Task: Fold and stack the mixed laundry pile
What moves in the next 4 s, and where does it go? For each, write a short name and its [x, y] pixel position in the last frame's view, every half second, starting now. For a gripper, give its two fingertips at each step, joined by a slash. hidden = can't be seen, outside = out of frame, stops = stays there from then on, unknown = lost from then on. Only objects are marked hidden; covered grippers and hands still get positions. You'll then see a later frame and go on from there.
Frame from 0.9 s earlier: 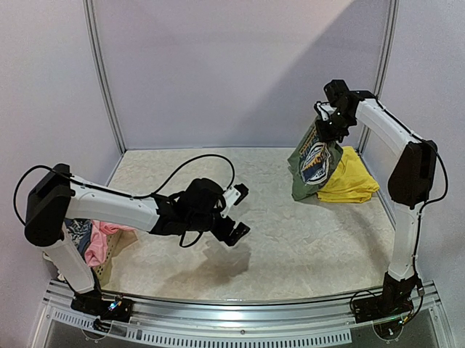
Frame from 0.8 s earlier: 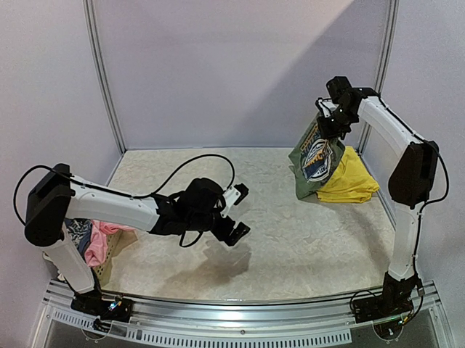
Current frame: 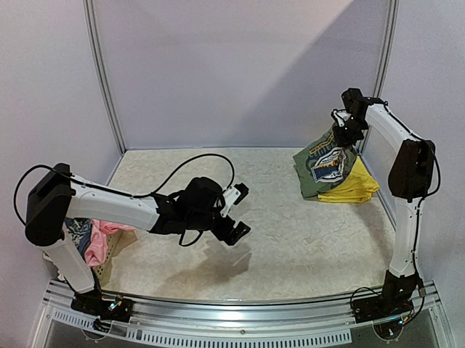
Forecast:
green printed T-shirt: [325, 165] [326, 166] [331, 167] [337, 167] stops
robot's left gripper: [228, 210]/[248, 229] [228, 210]/[248, 229] [228, 211]/[248, 230] [228, 211]/[248, 229] [224, 209]/[245, 228] [204, 194]/[229, 212] [172, 181]/[202, 196] [145, 183]/[176, 195] [144, 190]/[175, 203]
robot's right gripper: [340, 145]/[341, 144] [344, 152]/[345, 151] [351, 159]/[352, 158] [350, 155]/[368, 150] [334, 142]/[356, 139] [307, 147]/[332, 144] [304, 149]/[329, 147] [300, 151]/[322, 151] [310, 167]/[330, 169]

